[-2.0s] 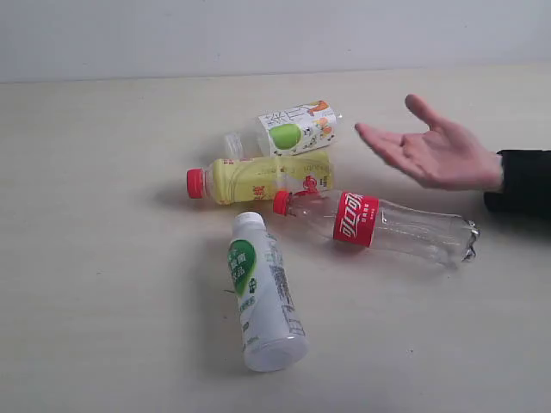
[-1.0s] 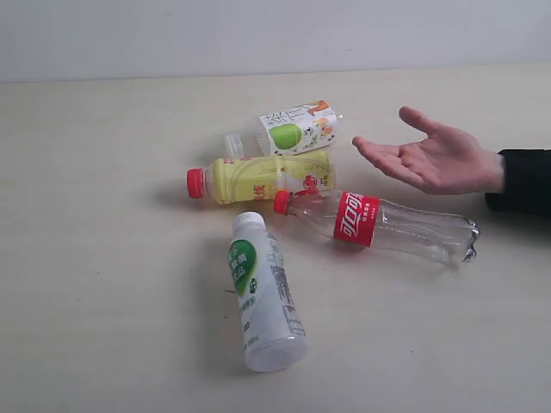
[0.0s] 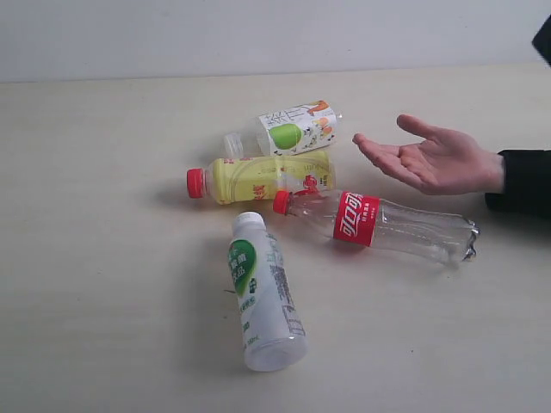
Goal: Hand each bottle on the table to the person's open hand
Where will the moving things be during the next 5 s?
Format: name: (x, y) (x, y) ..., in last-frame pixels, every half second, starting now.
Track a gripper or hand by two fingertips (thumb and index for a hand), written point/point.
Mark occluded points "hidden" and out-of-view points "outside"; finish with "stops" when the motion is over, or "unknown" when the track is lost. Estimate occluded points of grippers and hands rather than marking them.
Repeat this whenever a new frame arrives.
person's hand: (400, 120)/(356, 137) (404, 113)/(353, 141) (400, 112)/(351, 140) (396, 118)/(348, 143) (395, 123)/(345, 147) stops
robot's right gripper: (534, 34)/(534, 34) (467, 110)/(467, 110) (462, 81)/(462, 81) (326, 91)/(326, 91) (303, 89)/(303, 89) (349, 160)/(349, 160) (303, 243)/(331, 226) (277, 247)/(322, 219) (251, 244)/(298, 213) (231, 260)/(286, 228) (238, 294)/(291, 263)

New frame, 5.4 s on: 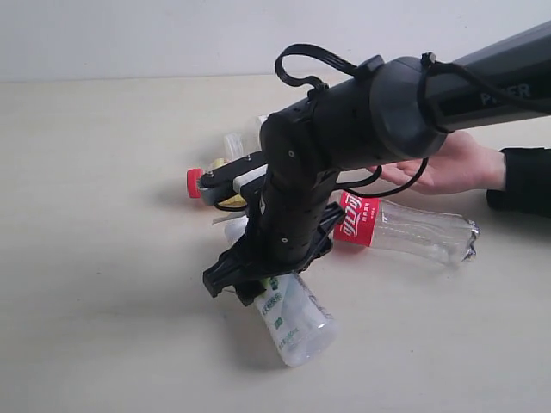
white bottle with green label: (279, 292) (286, 295) (294, 257) (370, 208) (446, 159) (455, 152) (447, 155) (439, 158) (439, 147) hidden hidden
person's hand: (394, 123)/(347, 149) (393, 121)/(347, 149) (393, 118)/(348, 149) (395, 121)/(351, 148) (396, 123)/(353, 147) (401, 121)/(358, 145) (407, 117)/(363, 143) (412, 113)/(367, 141) (424, 90)/(376, 124) outside outside
robot's right gripper: (242, 301)/(291, 271) (251, 308)/(296, 279) (249, 274)/(297, 238) (410, 102)/(469, 77) (431, 155)/(484, 145) (403, 157)/(452, 149) (398, 170)/(446, 162) (394, 170)/(450, 161) (397, 97)/(457, 87) outside (514, 77)/(514, 77)

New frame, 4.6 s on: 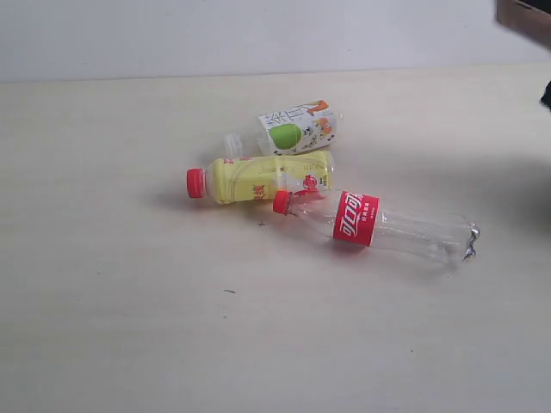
robot's right gripper: outside (506, 96)/(507, 95) (492, 134)/(493, 134) (491, 135)/(491, 135) (490, 135)/(491, 135) (487, 144)/(488, 144) (486, 146)/(487, 146) (486, 146)/(487, 146) (446, 46)/(447, 46) outside outside

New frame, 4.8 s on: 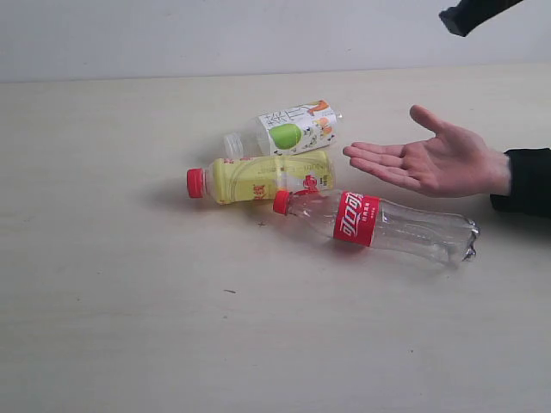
clear cola bottle with red label: (378, 226) (378, 226) (378, 226) (378, 226) (378, 226) (378, 228) (377, 231) (398, 234) (427, 188) (459, 119) (449, 104)
person's hand: (413, 110)/(353, 145) (414, 114)/(355, 137) (415, 113)/(357, 132) (416, 113)/(357, 131) (415, 113)/(357, 130) (415, 113)/(357, 130) (415, 114)/(357, 130) (415, 114)/(357, 131) (415, 115)/(357, 132) (414, 116)/(356, 132) (413, 115)/(364, 127)
robot's right gripper: outside outside (415, 164)/(418, 161) (364, 217)/(374, 184) (396, 243)/(403, 200) (388, 241)/(394, 199) (390, 272)/(395, 228) (409, 273)/(412, 237) (427, 233)/(435, 195) (480, 134)/(523, 102) (419, 136)/(461, 122)

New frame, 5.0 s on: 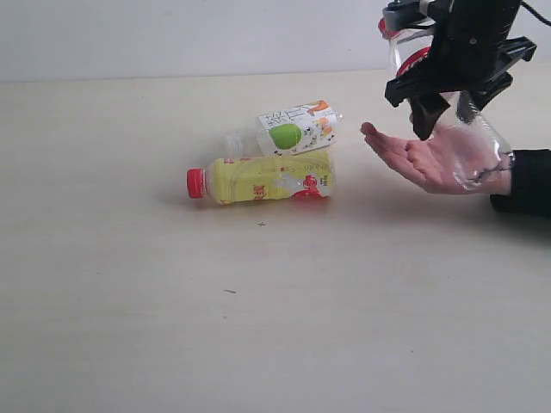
clear cola bottle with red label: (449, 104) (430, 134) (440, 143) (446, 150) (441, 154) (437, 151) hidden hidden hidden hidden hidden
person's hand: (413, 115)/(364, 127) (418, 115)/(368, 126) (422, 116)/(370, 130) (425, 117)/(370, 132) (425, 114)/(375, 123) (427, 110)/(380, 118) (472, 50)/(431, 55) (508, 3)/(472, 4) outside outside outside
robot's right gripper: (419, 136)/(461, 122) (402, 161)/(442, 149) (423, 167)/(465, 152) (422, 179)/(463, 164) (413, 182)/(468, 162) (417, 178)/(471, 156) (414, 110)/(473, 89) outside (384, 6)/(384, 5) (349, 157)/(349, 157) (392, 162)/(392, 162)

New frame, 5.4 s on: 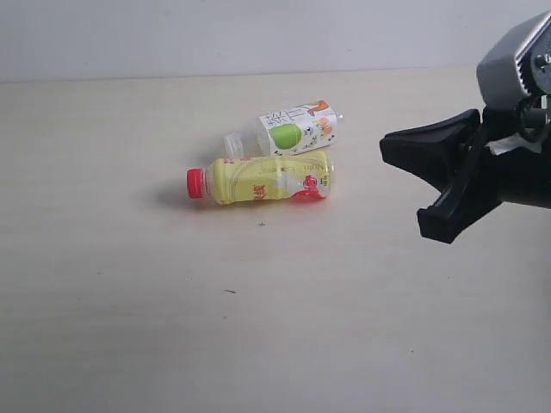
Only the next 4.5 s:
person's hand: outside outside outside outside (414, 89)/(362, 102) (412, 115)/(359, 133) (410, 141)/(356, 165) (414, 140)/(355, 175) (418, 134)/(354, 178) (419, 133)/(353, 178)
robot's right gripper: (382, 150)/(382, 150) (434, 140)/(434, 140) (410, 158)/(410, 158) outside outside (407, 69)/(407, 69) (300, 127)/(300, 127) (278, 188)/(284, 146) (276, 199)/(280, 157) (276, 208)/(281, 167)

